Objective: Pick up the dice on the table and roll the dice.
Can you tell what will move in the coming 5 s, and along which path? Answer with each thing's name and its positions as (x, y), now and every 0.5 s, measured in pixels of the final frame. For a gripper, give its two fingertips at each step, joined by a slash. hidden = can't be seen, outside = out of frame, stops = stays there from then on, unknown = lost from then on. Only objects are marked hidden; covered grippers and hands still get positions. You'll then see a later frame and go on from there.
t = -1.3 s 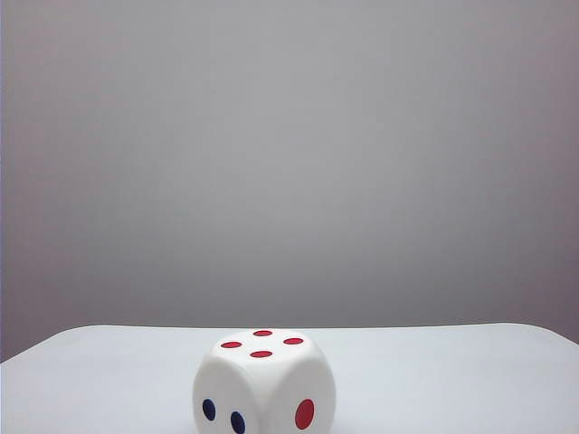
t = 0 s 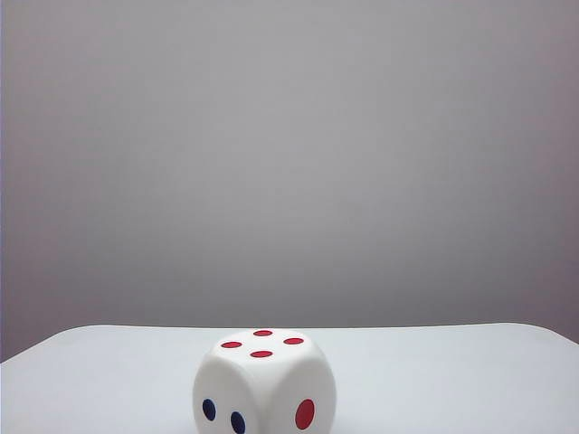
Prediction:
large white die: (264, 392) (264, 392) (264, 392) (264, 392) (264, 392) (264, 390) (287, 319) (335, 178) (444, 305) (563, 346) (577, 350)
robot's left gripper: outside (27, 130)/(27, 130) (79, 150)/(79, 150) (146, 202)/(146, 202) (158, 197)/(158, 197) (159, 196)/(159, 196) (152, 195)/(152, 195) (170, 153)/(170, 153) (177, 133)/(177, 133) (179, 126)/(179, 126) (191, 119)/(191, 119)
robot's right gripper: outside (411, 108)/(412, 108) (295, 250)/(327, 277) (288, 308)/(322, 336) (280, 330)/(315, 360) (252, 347)/(269, 361) (271, 282)/(273, 284) (334, 145)/(336, 148) outside (485, 50)/(512, 58) (525, 74)/(550, 79)

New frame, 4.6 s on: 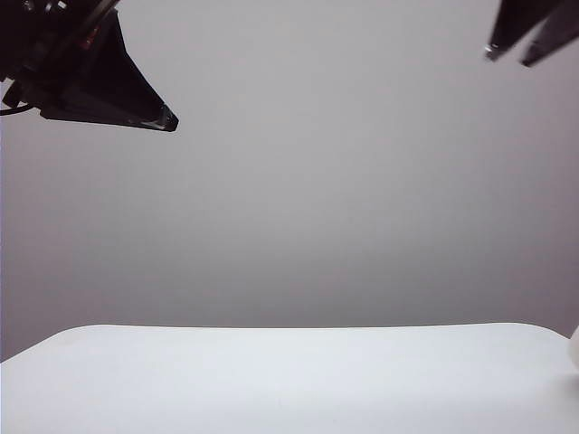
robot's left gripper: (179, 126)/(179, 126) (194, 116)/(194, 116) (205, 105)/(205, 105) (130, 15)/(130, 15) (9, 61)/(9, 61) outside outside outside outside outside outside
robot's right gripper: (494, 56)/(526, 64) (547, 82)/(560, 84) outside outside outside outside outside outside outside outside outside

